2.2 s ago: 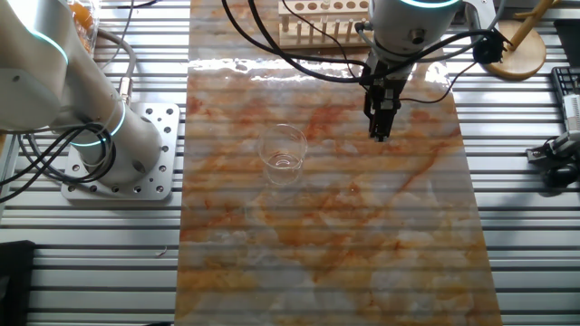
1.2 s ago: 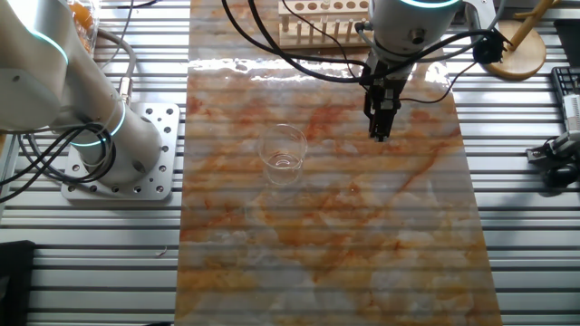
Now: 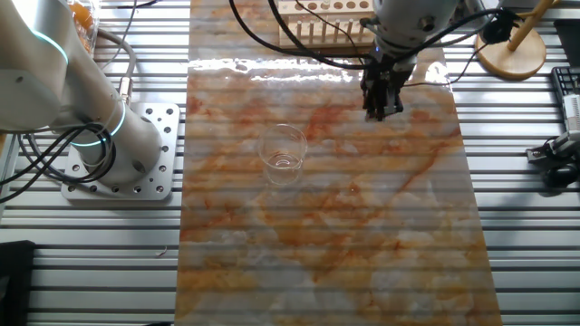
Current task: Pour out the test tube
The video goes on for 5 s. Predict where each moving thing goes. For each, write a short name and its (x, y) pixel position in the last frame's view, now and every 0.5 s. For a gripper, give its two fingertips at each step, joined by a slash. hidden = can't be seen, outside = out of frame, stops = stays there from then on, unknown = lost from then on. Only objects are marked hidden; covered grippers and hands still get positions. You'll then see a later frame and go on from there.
gripper: (367, 105)/(371, 121) (371, 106)/(371, 107) (366, 96)/(366, 96) (363, 87)/(363, 87) (363, 81)/(363, 81) stops

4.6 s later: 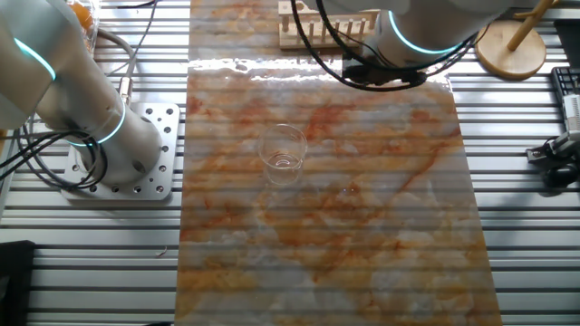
gripper: (363, 81)/(363, 81) (363, 82)/(363, 82) (364, 82)/(364, 82) (364, 82)/(364, 82) (363, 83)/(363, 83) (363, 83)/(363, 83) (363, 78)/(363, 78) (365, 69)/(365, 69) (371, 58)/(371, 58) stops

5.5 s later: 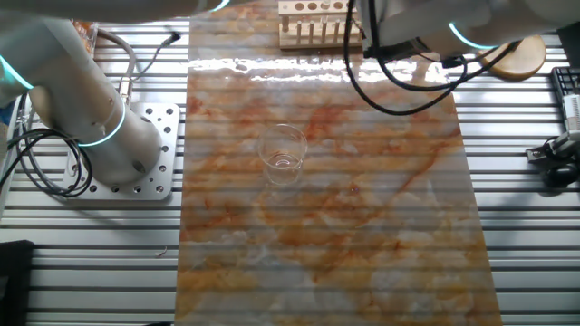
gripper: (377, 53)/(377, 53) (376, 52)/(376, 52) (377, 50)/(377, 50) (379, 50)/(379, 50) (378, 50)/(378, 50) (371, 46)/(371, 46) (352, 38)/(352, 38) (345, 29)/(352, 25) (342, 24)/(355, 15) stops

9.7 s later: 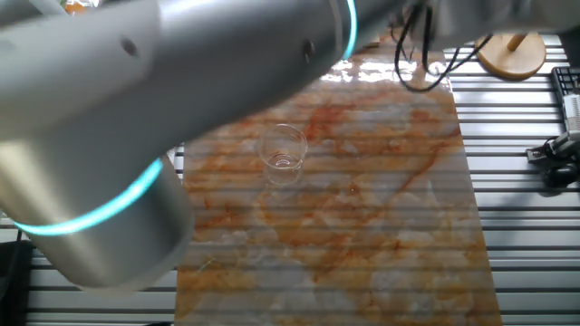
gripper: (339, 21)/(354, 12) (336, 28)/(351, 20) (338, 26)/(353, 19) (336, 28)/(352, 20) (323, 22)/(339, 15) (309, 14)/(325, 8) (314, 9)/(330, 2) (317, 9)/(333, 2) (316, 7)/(332, 1) (316, 4)/outside outside

